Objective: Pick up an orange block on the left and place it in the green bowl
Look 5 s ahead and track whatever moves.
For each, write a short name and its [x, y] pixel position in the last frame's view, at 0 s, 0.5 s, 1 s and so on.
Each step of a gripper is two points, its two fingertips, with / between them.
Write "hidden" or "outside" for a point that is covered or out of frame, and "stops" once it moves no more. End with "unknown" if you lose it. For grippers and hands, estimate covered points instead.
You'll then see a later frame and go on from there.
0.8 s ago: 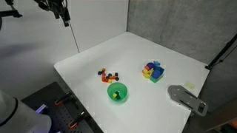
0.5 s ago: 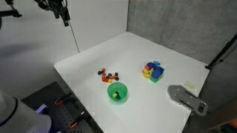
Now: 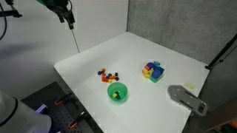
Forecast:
gripper: [71, 29]/[63, 23] [82, 34]/[74, 30] [90, 39]/[82, 35] [95, 46]/[88, 42] [100, 53]/[93, 49] [103, 56]/[96, 53] [104, 59]/[97, 56] [104, 66]/[98, 62] [106, 69]/[99, 66] [107, 70]/[100, 67] [106, 71]/[102, 69]

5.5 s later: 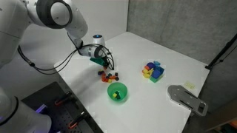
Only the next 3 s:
small orange block: [105, 68] [109, 72] [113, 77] [116, 81] [117, 87] [117, 93] [117, 96]
gripper: [107, 68]/[105, 67] [113, 67]/[111, 66] [117, 74]/[115, 73] [119, 82]/[116, 80] [120, 85]/[113, 80] [113, 73]/[106, 67] [105, 64]/[98, 57]

